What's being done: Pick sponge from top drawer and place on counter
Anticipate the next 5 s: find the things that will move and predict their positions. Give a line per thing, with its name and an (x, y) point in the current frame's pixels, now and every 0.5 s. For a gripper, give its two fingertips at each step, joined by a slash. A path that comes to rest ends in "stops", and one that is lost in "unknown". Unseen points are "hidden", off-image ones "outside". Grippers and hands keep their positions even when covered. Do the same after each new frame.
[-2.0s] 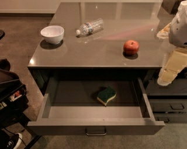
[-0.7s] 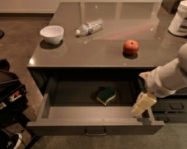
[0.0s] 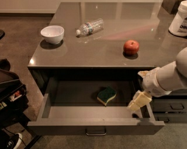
white gripper with yellow fingers: (129, 109)/(139, 73) (121, 107)/(130, 74) (117, 107)/(126, 74) (113, 105)/(123, 76) (108, 104)/(121, 77) (107, 105)/(120, 80) (106, 105)/(120, 80) (104, 104)/(119, 80) (102, 103)/(118, 80) (100, 102)/(116, 81) (99, 103)/(114, 84)

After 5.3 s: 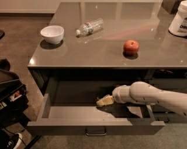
green and yellow sponge: (107, 96) (107, 96) (106, 96) (106, 96) (109, 95) (114, 95) (124, 93) (127, 85) (129, 77) (121, 65) (110, 53)
white gripper with yellow fingers: (98, 104)/(113, 85) (99, 102)/(112, 87) (100, 101)/(110, 88) (101, 100)/(109, 89) (103, 100)/(112, 88) (108, 100)/(117, 88) (117, 98)/(126, 86) (121, 91)/(129, 76) (122, 85)/(131, 68) (116, 73)/(124, 54) (107, 60)/(112, 42)

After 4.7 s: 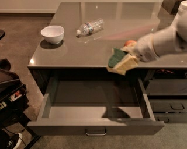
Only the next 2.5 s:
green and yellow sponge: (119, 61) (109, 52) (105, 50) (102, 48) (101, 48) (102, 51)
white gripper with yellow fingers: (114, 70)/(121, 50) (106, 59)/(111, 41) (102, 56)/(106, 40) (100, 54)/(103, 39) (99, 54)/(103, 39) (101, 56)/(105, 35)

